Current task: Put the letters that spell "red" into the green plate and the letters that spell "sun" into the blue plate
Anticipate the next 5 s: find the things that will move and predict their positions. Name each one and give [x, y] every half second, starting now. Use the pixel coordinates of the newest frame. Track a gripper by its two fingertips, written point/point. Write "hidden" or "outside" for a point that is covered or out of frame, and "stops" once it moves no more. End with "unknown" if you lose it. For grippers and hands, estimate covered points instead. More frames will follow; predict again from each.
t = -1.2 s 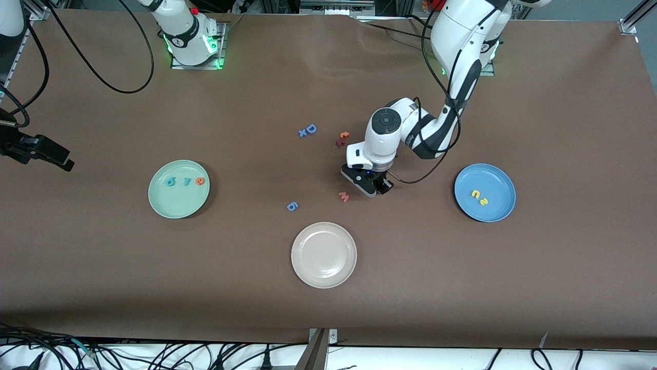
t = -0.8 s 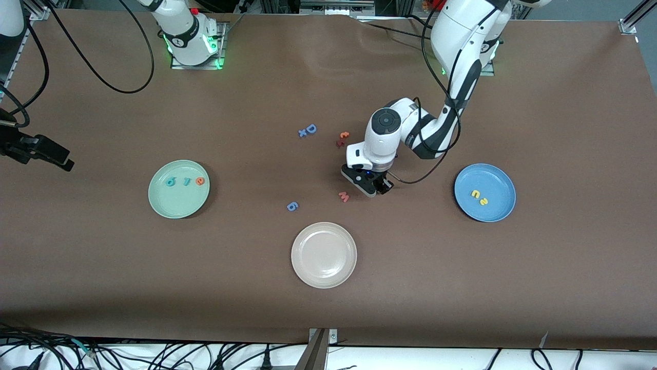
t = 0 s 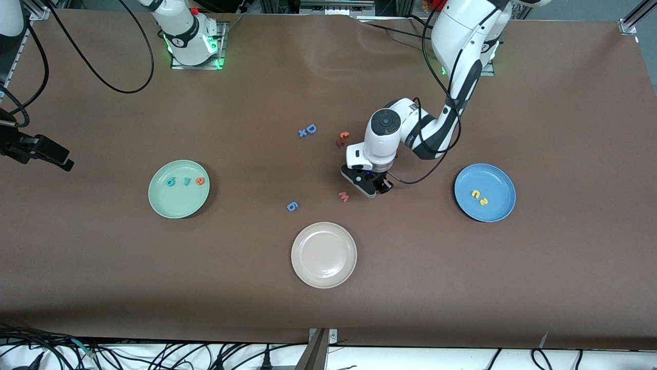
robot's left gripper: [366, 183]/[375, 191] [367, 184]/[376, 191] [367, 184]/[375, 191] [367, 184]/[374, 190] [367, 185]/[373, 189] [368, 184]/[374, 189] [370, 185]/[376, 190] [386, 192]/[393, 196] [419, 193]/[427, 196] [448, 195]/[457, 197] [484, 199]/[493, 202]

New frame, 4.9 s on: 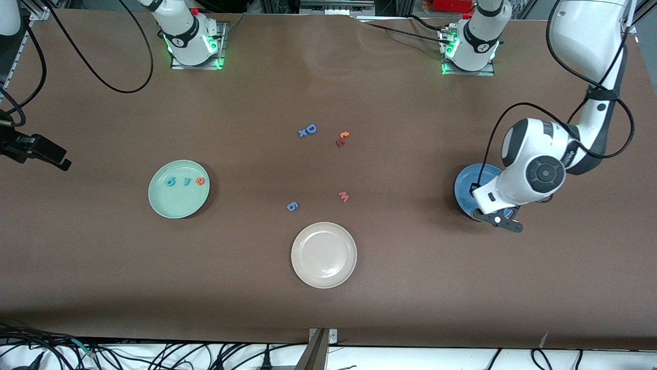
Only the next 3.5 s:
robot's left gripper: [479, 199]/[488, 202] [488, 196]/[501, 201] [482, 194]/[511, 205] [486, 189]/[519, 200] [508, 183]/[545, 193] [543, 159]/[586, 166] [549, 149]/[592, 159] [554, 145]/[597, 154]

